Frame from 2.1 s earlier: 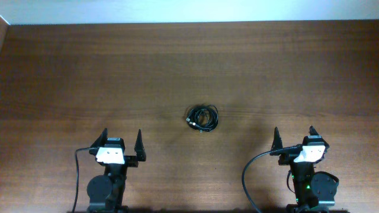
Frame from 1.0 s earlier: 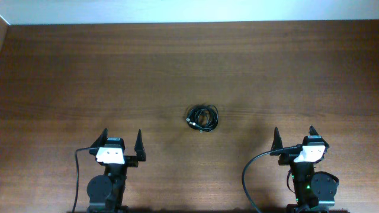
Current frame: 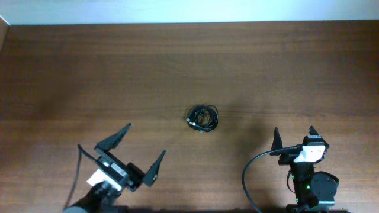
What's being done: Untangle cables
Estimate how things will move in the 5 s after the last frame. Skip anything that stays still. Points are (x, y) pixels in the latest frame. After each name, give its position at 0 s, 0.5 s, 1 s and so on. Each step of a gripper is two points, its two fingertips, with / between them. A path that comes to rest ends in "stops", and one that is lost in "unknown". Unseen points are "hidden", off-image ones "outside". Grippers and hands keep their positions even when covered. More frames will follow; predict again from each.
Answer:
long black cable: (203, 118) (203, 118) (203, 118) (203, 118) (203, 118) (203, 118) (203, 118) (203, 118) (203, 112) (204, 85) (219, 60)
thin black cable: (203, 118) (203, 118) (203, 118) (203, 118) (203, 118) (203, 118) (203, 118) (203, 118) (203, 120) (207, 117) (218, 111)
black cable with grey plugs: (203, 118) (203, 118) (203, 118) (203, 118) (203, 118) (203, 118) (203, 118) (203, 118) (203, 120) (207, 117) (218, 111)
robot's left gripper: (130, 123)/(162, 148) (138, 104)/(165, 119) (141, 106)/(165, 105) (140, 108)/(165, 105) (138, 108)/(164, 105) (138, 108)/(163, 106) (137, 108)/(163, 106) (124, 108)/(150, 102) stops
robot's right gripper: (277, 128)/(310, 127) (277, 128)/(310, 127) (251, 174)/(272, 138) (280, 133)/(305, 128) (253, 110)/(286, 112) (201, 119)/(219, 116) (193, 114)/(207, 110) (198, 117)/(209, 114) (204, 116)/(204, 116) (211, 68)/(211, 68) outside

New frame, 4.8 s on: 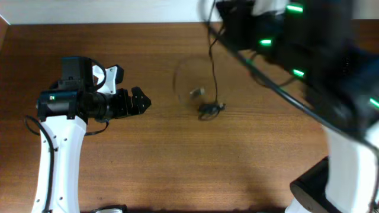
long black cable: (203, 59) (244, 60) (209, 63) (175, 66) (175, 87) (175, 108) (175, 112) stops
thin black cable: (210, 110) (230, 113) stops
black cable with grey plugs: (210, 110) (230, 112) stops
robot's left gripper: (123, 109)/(149, 102) (123, 109)/(149, 102) (123, 109)/(149, 102) (122, 108)/(148, 101) (120, 108)/(147, 102) (121, 115)/(147, 108) (122, 120)/(138, 113) (122, 141)/(151, 127) (133, 150)/(157, 135) (138, 152)/(157, 138) (146, 145)/(147, 144)
robot's right gripper: (221, 4)/(221, 4) outside outside outside (148, 33)/(152, 33) (185, 52)/(219, 51) (264, 39)/(297, 43) stops

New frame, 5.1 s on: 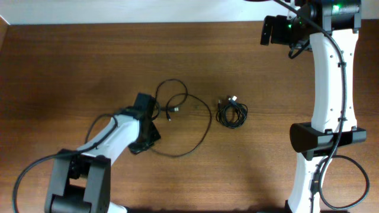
long black cable: (175, 116) (142, 79) (126, 66) (139, 91) (147, 106) (147, 106) (147, 106) (146, 106) (145, 106) (143, 104) (155, 94)
robot's left gripper: (146, 146)/(146, 146) (107, 40)/(107, 40) (108, 30)/(108, 30) (119, 51)/(119, 51) (92, 85)/(113, 77) (74, 101)/(101, 87) (97, 110)/(120, 97) (97, 112)/(119, 102) (99, 114)/(115, 107) (105, 103)/(105, 103) (114, 57)/(114, 57)

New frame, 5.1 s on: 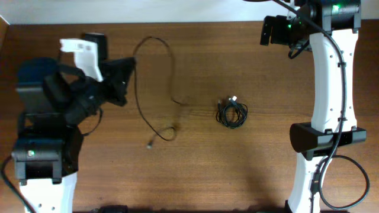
long black cable: (157, 92) (153, 84) (147, 77) (138, 60) (121, 18) (87, 41) (76, 50) stops
robot's left gripper: (130, 60)/(130, 60) (117, 56)/(117, 56) (115, 37)/(115, 37) (105, 28)/(105, 28) outside (11, 80)/(35, 64) (97, 52)/(117, 39) (170, 114)/(198, 114) (170, 119)/(199, 120) (171, 119)/(199, 120) (136, 116)/(164, 106)
robot's right gripper: (264, 39)/(297, 43) (264, 39)/(297, 43) (264, 39)/(297, 43) (264, 39)/(297, 43) (264, 39)/(297, 43) (264, 39)/(297, 43) (264, 39)/(297, 43) (264, 39)/(297, 43) (242, 39)/(270, 46) (277, 106)/(311, 114) (240, 109)/(266, 114)

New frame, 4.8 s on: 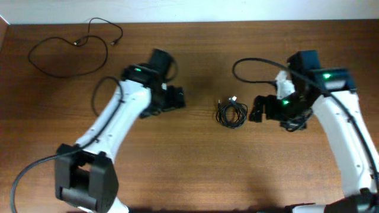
thin black cable: (232, 114) (232, 114) (232, 114) (232, 114) (232, 114) (232, 114) (239, 109) (220, 90) (216, 96) (224, 119) (225, 124)
black cable with grey plugs: (232, 114) (232, 114) (232, 114) (232, 114) (232, 114) (232, 114) (240, 108) (224, 87) (219, 93) (228, 118) (229, 125)
robot's left gripper: (154, 113)/(182, 106) (129, 118)/(156, 107) stops
robot's right gripper: (251, 119)/(279, 125) (234, 117)/(247, 123) (240, 126)/(242, 127) (239, 117)/(250, 122) (238, 119)/(246, 123) (236, 116)/(243, 119) (242, 117)/(242, 118) (252, 82)/(252, 82) (231, 84)/(231, 84) (245, 92)/(245, 92) (246, 90)/(261, 96)

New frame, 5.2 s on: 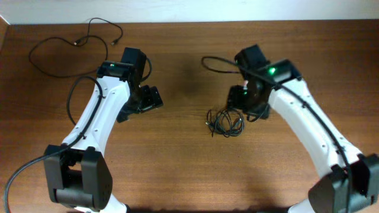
thin black cable: (226, 123) (223, 97) (201, 71) (173, 92) (169, 93) stops
black cable with grey plugs: (227, 123) (226, 98) (220, 73) (219, 111) (218, 130) (209, 128) (204, 127) (204, 127) (220, 122) (199, 130) (178, 138)
robot's left gripper: (128, 118)/(156, 107) (128, 118)/(156, 107) (128, 118)/(155, 107) (128, 118)/(155, 107) (128, 118)/(155, 107) (128, 118)/(156, 107) (181, 109)/(207, 112) (233, 113)/(240, 141) (244, 119)/(244, 119) (214, 43)/(215, 43) (134, 69)/(158, 73)
robot's right gripper: (231, 108)/(253, 114) (224, 123)/(224, 123) (249, 81)/(249, 81) (219, 83)/(219, 83) (263, 84)/(263, 84) (276, 79)/(311, 93) (324, 79)/(356, 102) stops

